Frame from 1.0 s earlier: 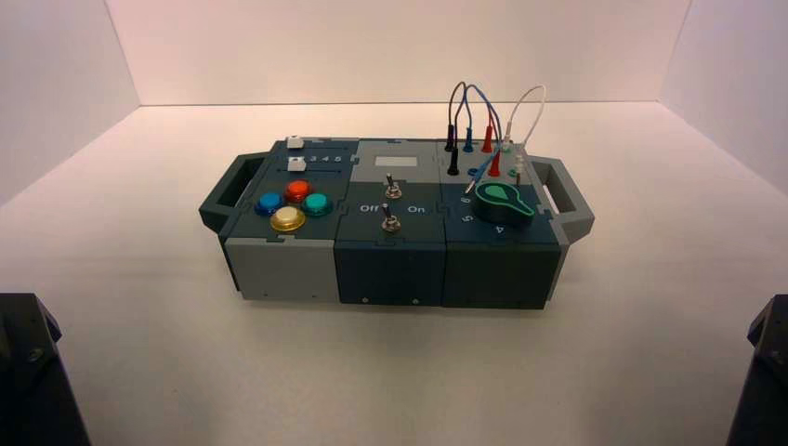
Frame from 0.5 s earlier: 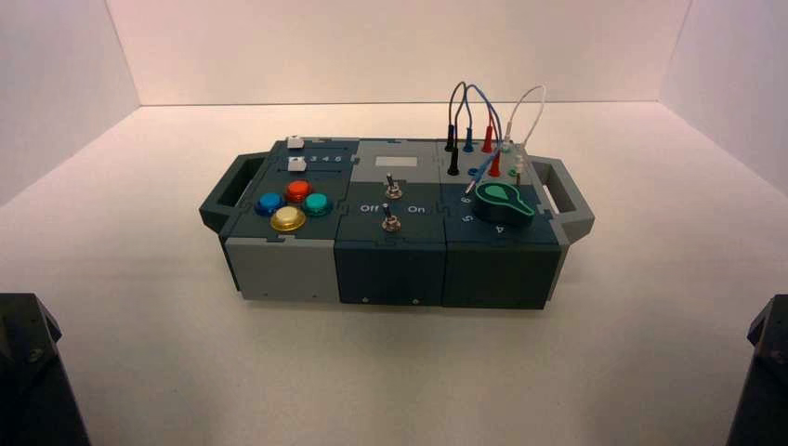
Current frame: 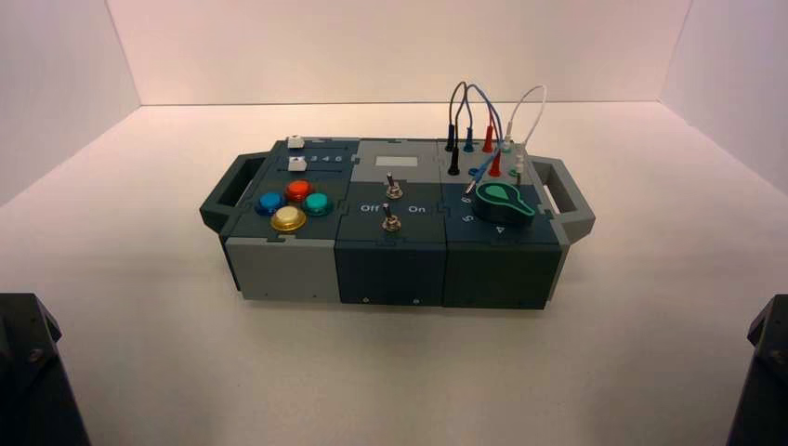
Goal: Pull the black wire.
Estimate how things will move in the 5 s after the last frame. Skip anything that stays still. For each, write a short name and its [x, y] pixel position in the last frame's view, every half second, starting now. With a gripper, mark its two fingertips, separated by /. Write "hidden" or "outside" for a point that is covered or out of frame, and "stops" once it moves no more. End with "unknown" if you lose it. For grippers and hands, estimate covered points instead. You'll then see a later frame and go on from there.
black wire with plugs: [454, 133] [454, 133] [454, 133] [454, 133] [454, 133] [454, 133] [455, 135] [456, 137] [454, 123] [454, 116] [463, 126]
robot's left gripper: outside outside [200, 77]/[201, 77] [251, 94]/[252, 94] [298, 99]/[298, 99] [313, 104]/[314, 104] stops
robot's right gripper: outside outside [552, 15]/[553, 15] [491, 116]/[497, 116] [457, 148]/[481, 145] [433, 153]/[489, 145] [424, 154]/[478, 147] [438, 159]/[466, 155] [450, 123]/[460, 122] [452, 106]/[462, 105] [423, 111]/[479, 103]

